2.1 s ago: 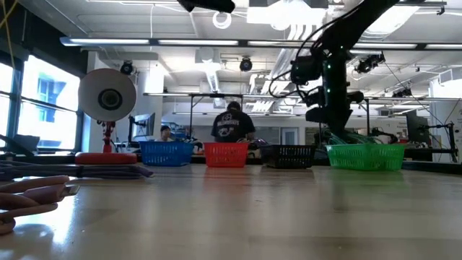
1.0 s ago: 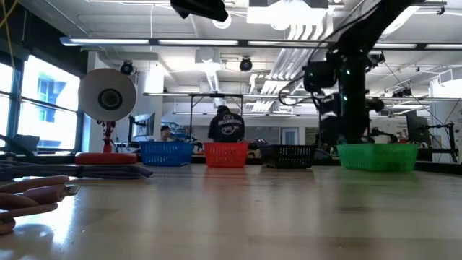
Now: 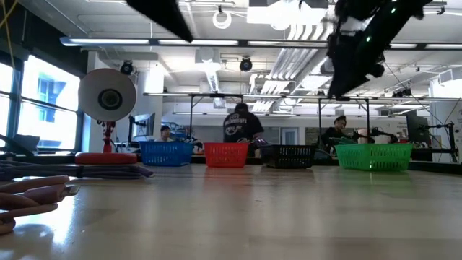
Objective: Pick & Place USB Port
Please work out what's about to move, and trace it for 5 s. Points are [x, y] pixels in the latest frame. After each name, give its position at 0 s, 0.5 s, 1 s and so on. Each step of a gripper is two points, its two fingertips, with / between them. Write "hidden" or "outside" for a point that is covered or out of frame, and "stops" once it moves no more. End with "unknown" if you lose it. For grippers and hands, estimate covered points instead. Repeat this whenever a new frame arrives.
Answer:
purple USB cable: [74, 170] [74, 170] [74, 170] [74, 170] [74, 170] [74, 170] [80, 168] [138, 121] [256, 27] [275, 23] [293, 18]
robot's left gripper: [191, 40]/[187, 39] [113, 75]/[108, 70] [96, 100]/[89, 99] [82, 134]/[70, 136] [95, 144]/[80, 145] [89, 177]/[75, 180] [86, 185]/[84, 185] [157, 152]/[157, 152] outside outside outside
robot's right gripper: [330, 98]/[338, 99] [321, 51]/[318, 62] [341, 14]/[329, 31] [351, 0]/[336, 18] [348, 3]/[335, 21] [349, 6]/[335, 23] [349, 6]/[335, 23] [349, 6]/[335, 22] [348, 3]/[335, 18] outside/[338, 1] outside/[328, 5]

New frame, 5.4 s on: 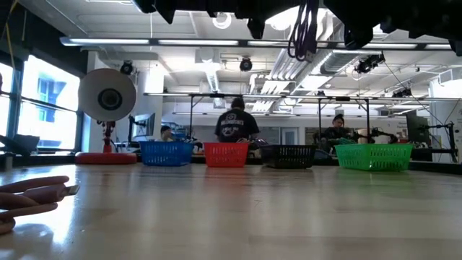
purple USB cable: [308, 14] [308, 10] [307, 9] [306, 11] [301, 30] [303, 27] [302, 27] [301, 30] [299, 40] [297, 64] [295, 88]
robot's left gripper: outside outside outside outside [313, 10]/[313, 10] [314, 2]/[314, 1] [314, 4]/[314, 3] outside [308, 19]/outside [273, 62]/[279, 55] [238, 93]/[238, 90]
robot's right gripper: outside outside outside outside outside outside outside outside [294, 8]/[293, 9] [305, 45]/[306, 44] [285, 73]/[285, 73]

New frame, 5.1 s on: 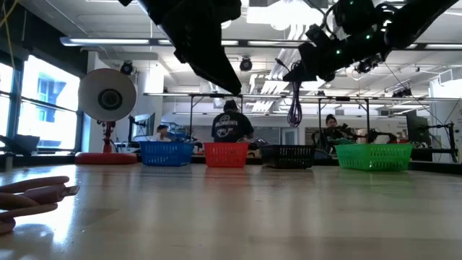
purple USB cable: [295, 93] [293, 109] [291, 124] [289, 139] [284, 146] [282, 149] stops
robot's left gripper: [238, 92]/[238, 89] [232, 97]/[231, 95] [227, 102]/[225, 98] [229, 100]/[227, 96] [227, 102]/[225, 97] [212, 103]/[209, 100] [84, 90]/[55, 67] [6, 36]/outside outside outside outside
robot's right gripper: [284, 78]/[284, 78] [266, 110]/[266, 110] [272, 126]/[272, 126] [274, 130]/[276, 130] [273, 129]/[280, 131] [269, 108]/[277, 110] [274, 71]/[278, 75] [287, 40]/[289, 46] [293, 31]/[293, 39] [294, 32]/[293, 40] [297, 28]/[294, 39]

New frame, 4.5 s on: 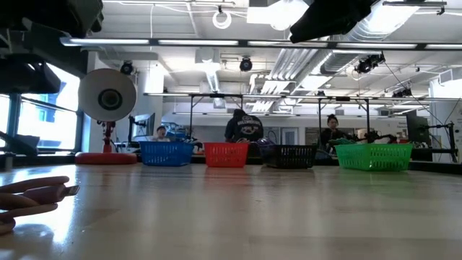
reddish-pink USB cable: [23, 202] [22, 204] [34, 196] [91, 124] hidden hidden hidden [227, 3] [228, 4] [231, 8] [231, 9]
robot's left gripper: outside outside outside [51, 146]/[49, 146] outside outside outside outside outside outside outside
robot's right gripper: [294, 32]/[293, 40] [297, 28]/[294, 39] [294, 17]/[290, 31] outside/[291, 14] outside outside outside outside outside outside outside

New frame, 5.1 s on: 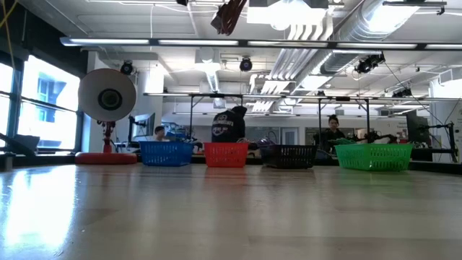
reddish-pink USB cable: [230, 9] [235, 11] [273, 21] [283, 14] [254, 36] [234, 81] [232, 108] [233, 120] [235, 131] [234, 134] [227, 152]
robot's left gripper: outside outside outside [210, 42]/[218, 49] [200, 58]/[206, 67] [187, 75]/[191, 84] [179, 84]/[182, 93] [179, 85]/[182, 94] [179, 85]/[182, 94] [178, 87]/[181, 96] [177, 88]/[179, 97]
robot's right gripper: outside outside [271, 7]/[271, 7] outside [254, 12]/[255, 12] [228, 75]/[229, 75] [228, 105]/[229, 105] [228, 119]/[229, 119] [232, 126]/[234, 128] [232, 128]/[238, 129] [230, 117]/[236, 112]

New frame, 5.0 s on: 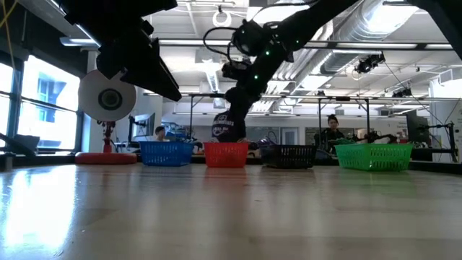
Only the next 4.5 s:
black USB cable: hidden hidden hidden hidden hidden hidden hidden [132, 87] [166, 66] [196, 74]
robot's left gripper: [177, 88]/[179, 97] [156, 68]/[156, 75] [27, 72]/outside outside outside outside outside [111, 108]/[111, 108] [180, 56]/[180, 56] [201, 69]/[201, 69]
robot's right gripper: [230, 117]/[236, 112] [238, 77]/[242, 74] [277, 51]/[273, 57] [292, 70]/[281, 73] [290, 99]/[275, 102] [283, 81]/[267, 88] [277, 67]/[260, 76] outside outside outside

